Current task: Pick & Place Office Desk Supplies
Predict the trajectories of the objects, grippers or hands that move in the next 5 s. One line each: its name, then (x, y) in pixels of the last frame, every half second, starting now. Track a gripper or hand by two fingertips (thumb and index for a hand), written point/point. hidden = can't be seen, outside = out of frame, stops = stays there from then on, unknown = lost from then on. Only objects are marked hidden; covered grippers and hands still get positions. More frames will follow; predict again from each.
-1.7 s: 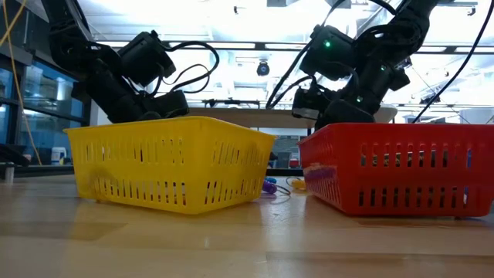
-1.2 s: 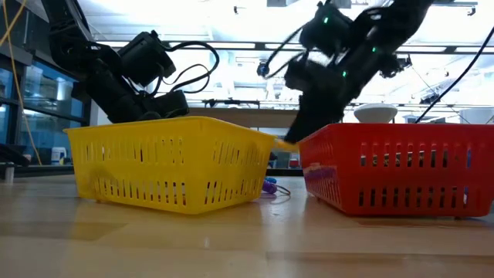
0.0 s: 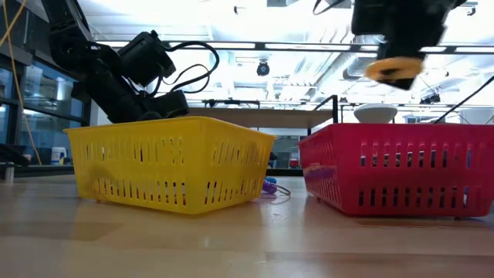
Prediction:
orange coil keychain: (394, 69) (488, 70) hidden hidden hidden hidden hidden hidden hidden hidden hidden
robot's right gripper: (380, 75)/(379, 78) outside outside outside outside outside outside outside (455, 82)/(456, 92) (370, 101)/(373, 106) (351, 102)/(355, 107)

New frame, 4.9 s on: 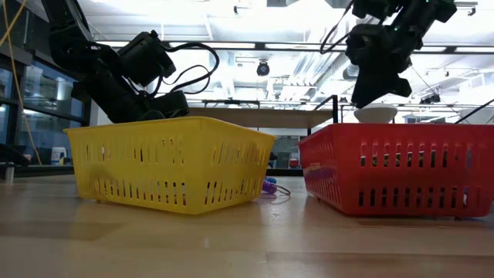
robot's left gripper: (190, 171)/(190, 171) (190, 171)/(190, 171) (190, 171)/(189, 171) (190, 171)/(190, 171) (207, 152)/(206, 152) (219, 134)/(218, 133) (225, 127)/(226, 126) (226, 125)/(228, 125) (233, 156)/(236, 157) (234, 152)/(236, 155) (232, 155)/(234, 159)
robot's right gripper: (352, 103)/(356, 107) (350, 102)/(354, 106) (350, 101)/(354, 106) (350, 101)/(354, 106) (350, 102)/(354, 106) (344, 98)/(347, 102) (344, 97)/(347, 102) (344, 97)/(347, 102) (342, 97)/(346, 101) (339, 94)/(343, 99) (338, 94)/(342, 99)

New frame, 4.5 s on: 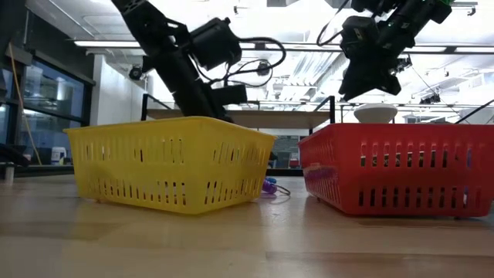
red coil keychain: hidden hidden hidden hidden hidden hidden hidden (272, 114) (297, 84) (307, 67) (311, 57)
robot's left gripper: (234, 152)/(236, 155) (232, 155)/(234, 159) (235, 169)/(238, 173) (234, 170)/(237, 174) (234, 173)/(235, 174) (243, 153)/(244, 154) (255, 116)/(255, 116) (279, 93)/(280, 92) (299, 63)/(299, 62) (309, 39)/(309, 38) (311, 32)/(312, 30)
robot's right gripper: (339, 94)/(343, 99) (338, 94)/(342, 99) (334, 90)/(337, 95) (332, 89)/(336, 94) (332, 89)/(336, 94) (332, 89)/(336, 94) (332, 89)/(336, 94) (332, 89)/(335, 94) (332, 88)/(335, 94) (335, 78)/(336, 85) (339, 64)/(335, 74)

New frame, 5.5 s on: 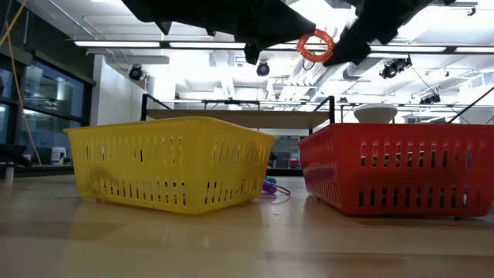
red coil keychain: (316, 46) (315, 46) (315, 47) (317, 46) (325, 48) (333, 51) (337, 53) hidden hidden hidden hidden
robot's left gripper: (315, 20)/(315, 18) (315, 19)/(315, 17) (315, 18)/(316, 16) (316, 15)/(317, 13) (316, 16)/(317, 11) stops
robot's right gripper: (331, 53)/(323, 66) (320, 52)/(312, 65) (316, 42)/(309, 56) (315, 46)/(312, 51) (314, 47)/(313, 49) (317, 48)/(316, 50) (356, 45)/(355, 48) (465, 45)/(462, 49) outside outside outside

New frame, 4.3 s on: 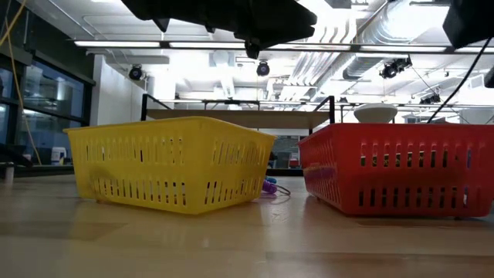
robot's left gripper: (315, 20)/(318, 9) (315, 20)/(318, 9) (315, 20)/(318, 8) (314, 24)/(317, 13) (308, 40)/(311, 30) (305, 49)/(307, 39) (303, 53)/(305, 43) (302, 54)/(305, 45) (284, 86)/(285, 80) (260, 116)/(259, 116) (258, 119)/(253, 118)
robot's right gripper: outside outside outside outside outside/(485, 109) (404, 99)/(401, 106) (365, 105)/(366, 110) (359, 106)/(362, 110) (342, 95)/(345, 101) (334, 88)/(337, 94) (333, 88)/(337, 94)

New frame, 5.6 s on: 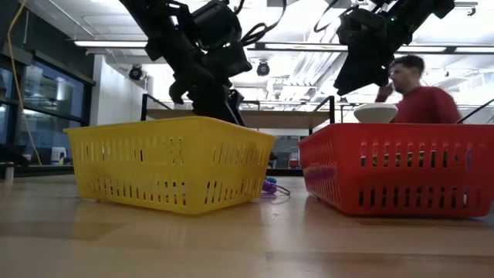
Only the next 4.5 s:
human hand: (391, 84)/(388, 78) outside outside outside outside outside outside (107, 94)/(115, 94) (105, 94)/(112, 94) (102, 93)/(109, 93)
robot's left gripper: (249, 130)/(244, 130) (252, 155)/(247, 157) (259, 157)/(253, 161) (260, 167)/(255, 171) (259, 174)/(254, 177) (255, 176)/(251, 179) (253, 178)/(250, 179) (254, 178)/(251, 179) (255, 177)/(252, 179) (256, 171)/(255, 172)

